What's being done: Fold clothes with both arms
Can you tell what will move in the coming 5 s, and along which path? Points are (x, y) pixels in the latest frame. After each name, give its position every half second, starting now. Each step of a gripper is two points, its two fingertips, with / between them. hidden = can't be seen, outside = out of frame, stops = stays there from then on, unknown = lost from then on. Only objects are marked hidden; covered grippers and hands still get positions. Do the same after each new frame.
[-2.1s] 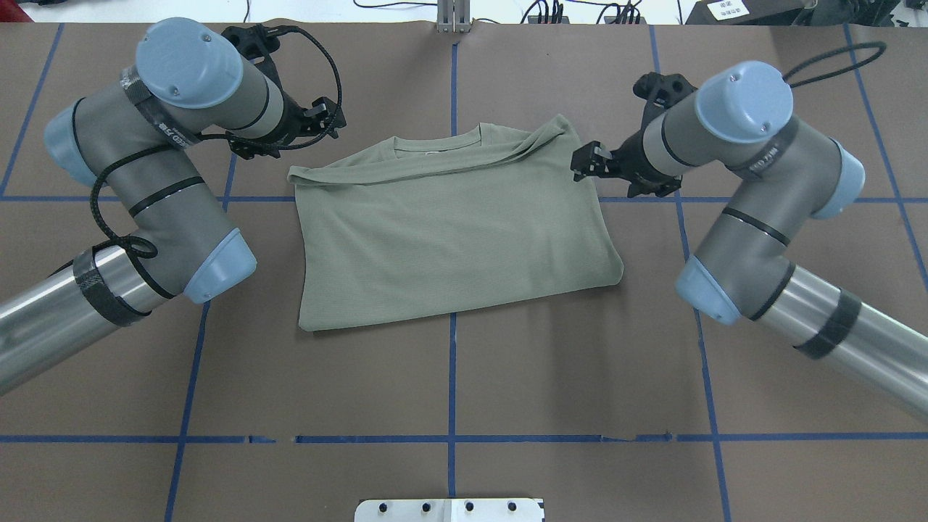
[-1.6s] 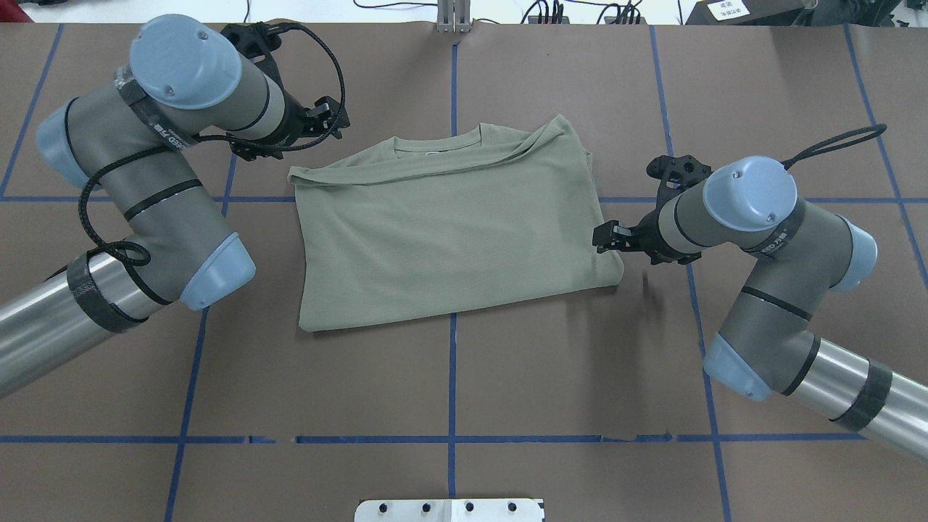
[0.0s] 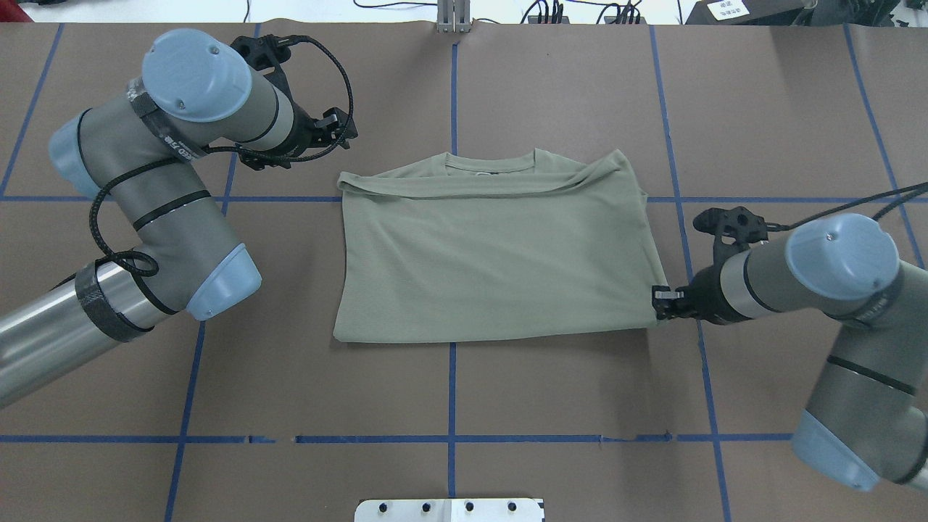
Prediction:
olive green T-shirt: (497, 249) (557, 311) (576, 336) (576, 336) (576, 336) (576, 336) (576, 336) (576, 336) (575, 334) (529, 302) (467, 270)
robot's left gripper: (290, 162)/(344, 145) (302, 171)/(355, 152) (312, 183)/(365, 164) (334, 251)/(387, 230) (371, 359)/(421, 332) (377, 364)/(422, 339) (383, 363)/(426, 339) (394, 357)/(420, 343) (397, 328)/(399, 327) (358, 245)/(360, 244) (317, 171)/(319, 170)
robot's right gripper: (658, 313)/(660, 313) (705, 415)/(707, 415) (708, 467)/(737, 466) (693, 349)/(749, 358) (705, 285)/(760, 299) (704, 278)/(759, 292) (704, 277)/(759, 292) (705, 277)/(760, 292) (706, 275)/(762, 290) (719, 270)/(774, 286) (718, 267)/(774, 283)

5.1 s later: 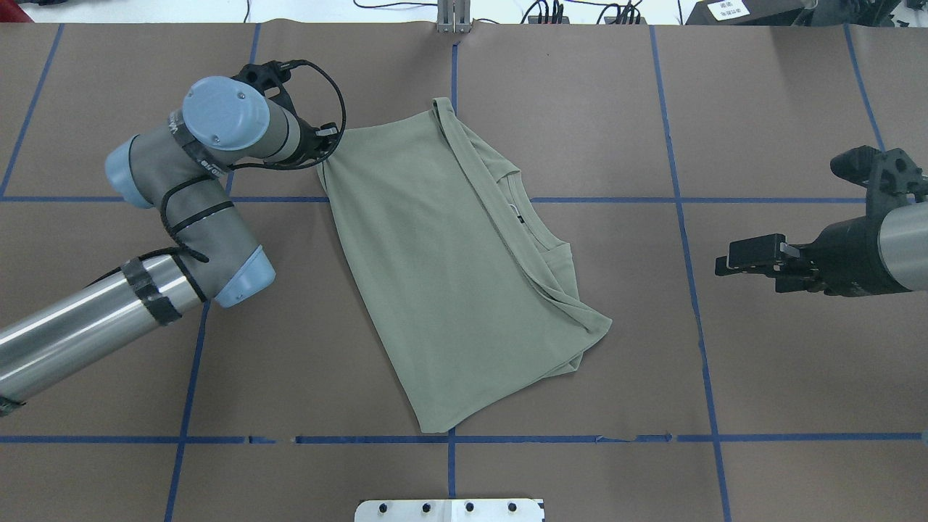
olive green T-shirt: (452, 262) (446, 238) (442, 229) (442, 229) (442, 229) (442, 229) (442, 229) (442, 229) (444, 229) (448, 229) (453, 229)
robot's left gripper: (319, 154)/(321, 154) (361, 94)/(363, 93) (363, 79)/(378, 73) (337, 64)/(382, 49) (295, 96)/(342, 81) (254, 129)/(304, 114) (251, 138)/(302, 123) (252, 140)/(303, 125) stops
robot's right gripper: (718, 267)/(773, 283) (719, 265)/(774, 281) (723, 260)/(778, 276) (693, 243)/(747, 259) (589, 226)/(648, 234) (506, 247)/(561, 237) (488, 276)/(536, 255) (493, 284)/(540, 263) (499, 285)/(547, 265) (510, 279)/(557, 259) (545, 266)/(592, 246)

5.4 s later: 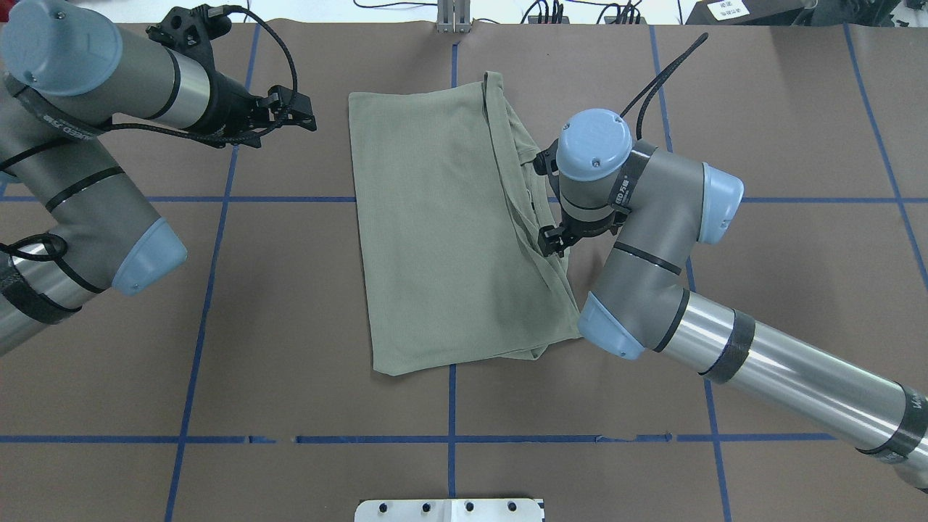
robot's right gripper: (561, 253)/(609, 232) (525, 232)/(573, 211) (513, 235)/(560, 214) (521, 244)/(567, 223) (537, 234)/(583, 214) (572, 229)/(618, 208) (556, 200)/(603, 180) (523, 176)/(568, 156) (518, 169)/(562, 149) (516, 162)/(559, 143) (512, 145)/(555, 126)

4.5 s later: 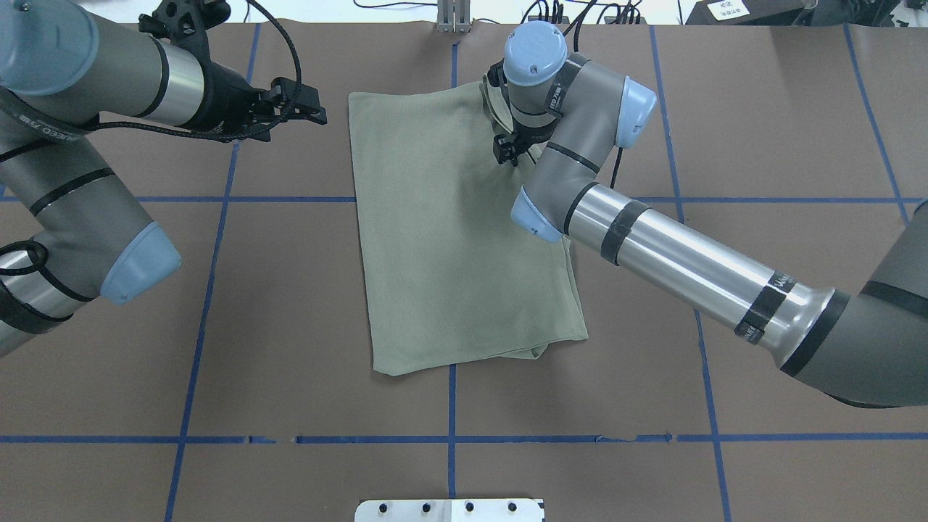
robot's left gripper: (271, 133)/(323, 118) (272, 132)/(324, 117) (272, 133)/(323, 117) (273, 131)/(325, 115) (270, 129)/(323, 113) (270, 130)/(323, 113) (311, 192)/(362, 167) (361, 292)/(408, 258) (377, 351)/(423, 318) (376, 362)/(422, 330) (374, 366)/(419, 336)
robot's right gripper: (516, 161)/(558, 141) (511, 143)/(555, 124) (506, 135)/(549, 116) (509, 136)/(552, 117) (528, 118)/(572, 100) (531, 111)/(575, 94) (523, 107)/(571, 92) (546, 130)/(597, 115) (566, 141)/(619, 130) stops

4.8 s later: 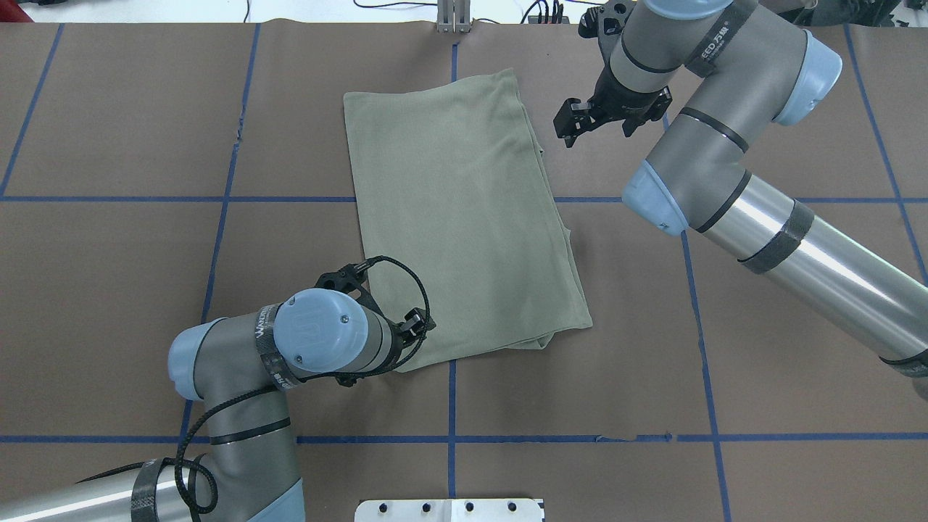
olive green T-shirt: (458, 223) (458, 223) (458, 223) (458, 223) (457, 236) (456, 241) stops
robot's left gripper: (374, 366)/(420, 334) (375, 366)/(416, 338) (388, 358)/(407, 345) (398, 351)/(401, 349) (400, 361)/(403, 359) (402, 370)/(405, 368) stops
robot's right gripper: (569, 143)/(622, 133) (567, 141)/(620, 131) (565, 140)/(619, 131) (567, 142)/(620, 133) (548, 196)/(601, 194) (513, 279)/(567, 289) (520, 331)/(574, 345) (522, 348)/(577, 363) (533, 352)/(587, 366) (540, 356)/(577, 366) (542, 360)/(563, 365)

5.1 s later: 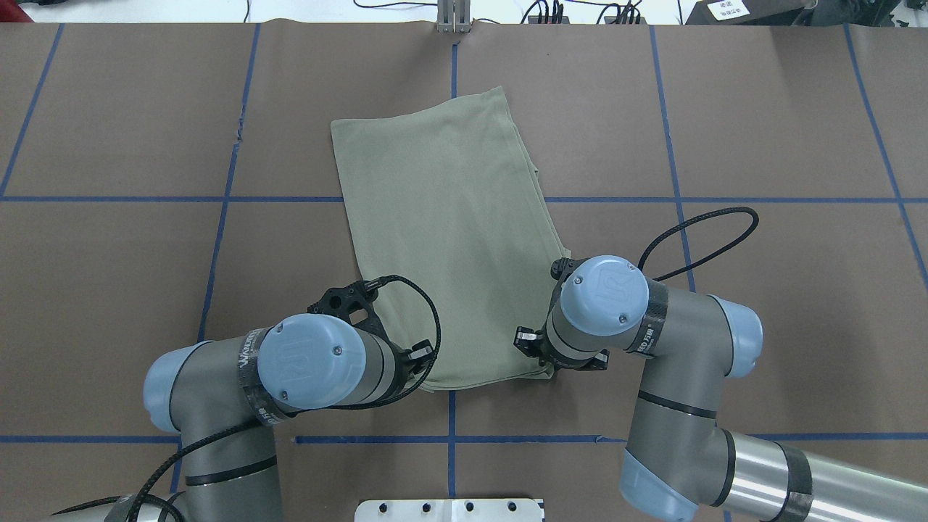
olive green T-shirt: (450, 245) (449, 247) (441, 272) (432, 297) (430, 304) (429, 287) (427, 262) (423, 257) stops
robot's left gripper: (405, 375)/(408, 373) (406, 375)/(410, 373) (406, 409)/(410, 407) (402, 456)/(406, 455) (388, 450)/(392, 449) (365, 359)/(369, 358) (346, 288)/(349, 286) (339, 253)/(342, 251) (281, 185)/(320, 171) (252, 160)/(305, 145) (193, 115)/(251, 108)
robot's right gripper: (542, 360)/(558, 364) (544, 357)/(546, 358) (541, 369)/(543, 369) (538, 414)/(540, 415) (532, 408)/(534, 409) (504, 302)/(506, 303) (469, 208)/(471, 209) (459, 181)/(461, 182) (454, 158)/(464, 164) (446, 128)/(484, 154) (418, 182)/(470, 194)

